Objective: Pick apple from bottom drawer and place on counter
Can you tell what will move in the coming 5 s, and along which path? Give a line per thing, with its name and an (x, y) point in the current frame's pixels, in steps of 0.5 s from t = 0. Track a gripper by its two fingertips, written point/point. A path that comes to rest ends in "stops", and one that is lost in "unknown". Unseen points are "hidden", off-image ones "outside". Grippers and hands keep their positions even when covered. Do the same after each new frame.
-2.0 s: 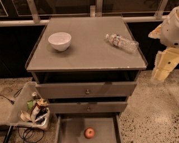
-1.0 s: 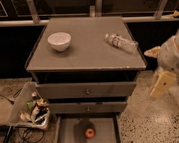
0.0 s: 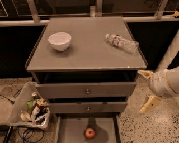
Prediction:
robot gripper with yellow fingers: (138, 71)/(140, 113) (135, 74)/(138, 115) (126, 82)/(131, 121) (119, 92)/(122, 131) (115, 99)/(116, 136) (112, 104)/(111, 139) (108, 109)/(107, 142) (102, 111)/(101, 142) (99, 113)/(98, 142) (98, 114)/(97, 142) (99, 117)/(98, 142)

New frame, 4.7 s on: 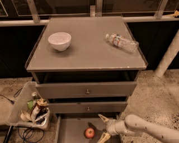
robot gripper with yellow fingers: (98, 115)/(97, 142) (100, 118)/(98, 142) (100, 119)/(97, 142) (99, 119)/(95, 142) (97, 119)/(93, 142) (96, 120)/(91, 142) (95, 122)/(90, 142) (93, 124)/(89, 142) (92, 126)/(88, 141) (90, 128)/(87, 140) (90, 128)/(87, 139)

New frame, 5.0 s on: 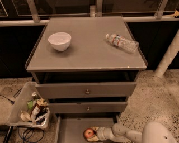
red apple: (89, 134) (92, 131) (96, 128) (100, 125) (103, 120) (104, 118) (105, 116) (107, 113) (109, 108) (111, 97) (110, 91)
robot gripper with yellow fingers: (90, 128)/(87, 139) (93, 125)/(89, 137) (97, 122)/(94, 134) (102, 119)/(98, 131) (103, 114)/(100, 127) (105, 112)/(101, 125) (106, 110)/(103, 124) (107, 106)/(104, 121) (110, 100)/(107, 115) (112, 89)/(108, 105) (111, 83)/(107, 100)

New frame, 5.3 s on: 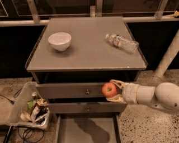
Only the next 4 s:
red apple: (110, 90) (108, 77) (107, 68) (104, 58) (97, 42) (90, 40) (88, 41) stops
robot gripper with yellow fingers: (110, 81)/(107, 99) (108, 67)/(105, 87) (107, 57)/(105, 78) (105, 47)/(102, 69) (99, 32)/(94, 53) (93, 31)/(86, 49) (91, 34)/(83, 49) stops

